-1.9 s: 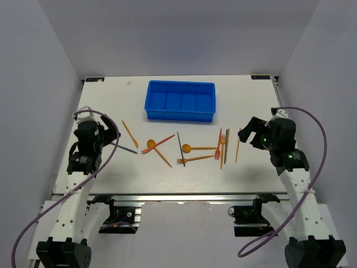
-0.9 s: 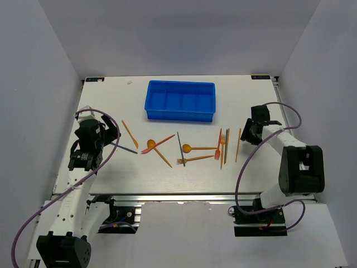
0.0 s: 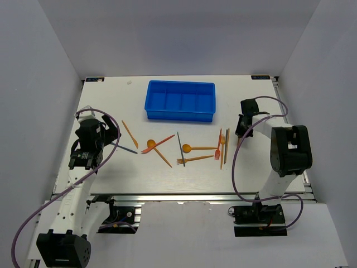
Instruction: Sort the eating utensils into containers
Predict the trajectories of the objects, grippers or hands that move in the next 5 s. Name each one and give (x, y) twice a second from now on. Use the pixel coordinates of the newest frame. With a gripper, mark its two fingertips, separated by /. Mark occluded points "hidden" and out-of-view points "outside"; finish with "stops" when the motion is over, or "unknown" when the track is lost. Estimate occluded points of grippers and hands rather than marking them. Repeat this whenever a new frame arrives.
orange chopstick: (238, 145) (233, 130) (215, 105) (205, 92) (203, 101) stops
orange chopstick: (227, 146) (227, 146) (227, 146) (227, 146) (227, 146) (227, 146) (227, 146) (227, 146) (227, 146) (227, 145) (228, 134)
robot's right gripper: (240, 136)/(240, 136) (234, 119)/(234, 119) (208, 72)/(208, 72) (202, 81)/(202, 81) (202, 89)/(211, 87) (224, 108)/(231, 109) (226, 135)/(230, 135) (227, 137)/(230, 137) (229, 135)/(231, 136) (228, 135)/(230, 135) (230, 129)/(230, 129)

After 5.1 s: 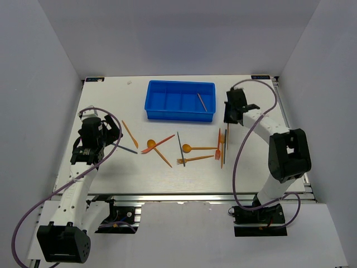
orange chopstick: (228, 131) (206, 77) (204, 92) (203, 101) stops
dark blue chopstick: (225, 147) (225, 147) (225, 147) (225, 147) (225, 147) (225, 147) (225, 147) (228, 143) (218, 97) (206, 74) (203, 96)
robot's right gripper: (229, 120)/(229, 120) (205, 65)/(205, 65) (202, 87)/(202, 87) (210, 79)/(222, 79) (226, 134)/(230, 134) (227, 129)/(229, 129) (225, 130)/(227, 130) (229, 132)/(229, 132) (218, 77)/(218, 77) (205, 60)/(205, 60) (201, 85)/(210, 83)

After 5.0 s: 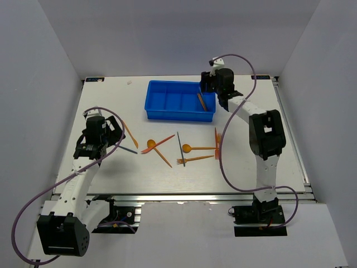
dark blue chopstick: (181, 149) (181, 149) (181, 149) (181, 149) (181, 146) (183, 127) (199, 80) (202, 95) (204, 98) stops
robot's right gripper: (201, 83)/(211, 80) (184, 103)/(193, 101) (181, 143)/(184, 142) (179, 145)/(182, 144) (179, 144)/(179, 144) (183, 118)/(183, 118) (199, 73)/(199, 73) (203, 100)/(204, 99) (204, 87)/(213, 85) (195, 145)/(202, 138) (196, 155)/(200, 148)

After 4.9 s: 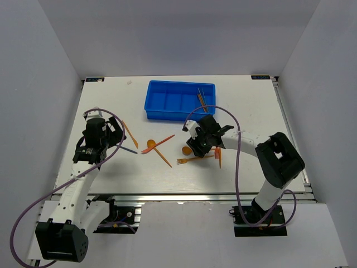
orange spoon: (200, 150) (198, 146) (185, 124) hidden (193, 99) (191, 101) stops
orange spoon: (160, 153) (160, 153) (160, 153) (160, 153) (160, 153) (160, 153) (160, 153) (157, 155) (156, 155) (153, 153) (145, 149)
orange fork: (195, 159) (192, 165) (182, 172) stops
robot's right gripper: (195, 154)/(200, 147) (194, 144)/(194, 144) (183, 121)/(183, 121) (185, 84)/(185, 84) (188, 87)/(195, 86) (183, 89)/(191, 86) (164, 146)/(168, 141) (155, 156)/(159, 151) (158, 152)/(158, 152) (151, 152)/(151, 152) (139, 150)/(139, 150)

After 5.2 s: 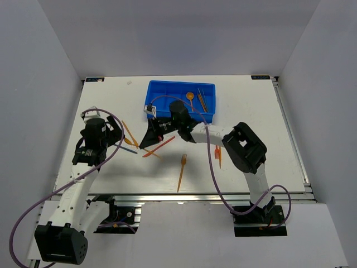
orange spoon: (142, 148) (170, 101) (189, 99) (190, 98) (187, 100) stops
orange fork: (182, 173) (182, 173) (182, 173) (182, 173) (182, 173) (182, 173) (182, 173) (182, 173) (182, 173) (181, 173) (178, 141)
robot's left gripper: (103, 139)/(120, 131) (103, 140)/(120, 132) (103, 140)/(120, 132) (104, 141)/(121, 133) (104, 141)/(121, 133) (89, 147)/(104, 134) (96, 147)/(111, 134) (137, 140)/(155, 137) (171, 162)/(184, 164) (179, 167)/(183, 167) (180, 149)/(180, 149)
robot's right gripper: (140, 145)/(140, 145) (180, 85)/(180, 85) (189, 98)/(189, 98) (192, 95)/(192, 95) (189, 95)/(202, 94) (208, 124)/(226, 124) (206, 138)/(222, 139) (212, 138)/(229, 140) (219, 139)/(236, 142) (218, 143)/(235, 145) (218, 143)/(235, 144)

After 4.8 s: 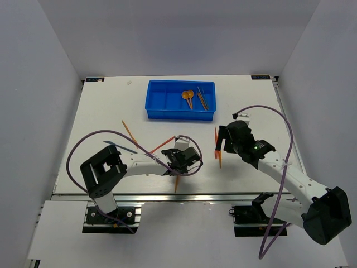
orange fork: (179, 174) (176, 100) (171, 89) (172, 92) (170, 99) (170, 99) (170, 99) (170, 99) (170, 99) (170, 99) hidden
orange fork: (220, 151) (220, 151) (220, 151) (220, 151) (220, 151) (220, 151) (220, 151) (220, 150) (212, 143) (202, 142) (191, 124)
robot's left gripper: (180, 167)/(180, 167) (173, 84)/(173, 84) (170, 80)/(170, 80) (172, 81)/(172, 81) (167, 92)/(175, 91) (152, 76)/(169, 71) (137, 122)/(155, 117) (134, 124)/(152, 120) (168, 125)/(182, 122) (191, 127)/(199, 126) (192, 120)/(192, 120)
robot's right gripper: (218, 143)/(235, 145) (217, 141)/(234, 143) (214, 143)/(231, 144) (214, 144)/(230, 144) (213, 145)/(230, 146) (216, 146)/(225, 146) (219, 143)/(223, 143) (220, 146)/(221, 146) (218, 138)/(218, 138) (197, 138)/(198, 138) (193, 136)/(209, 133)

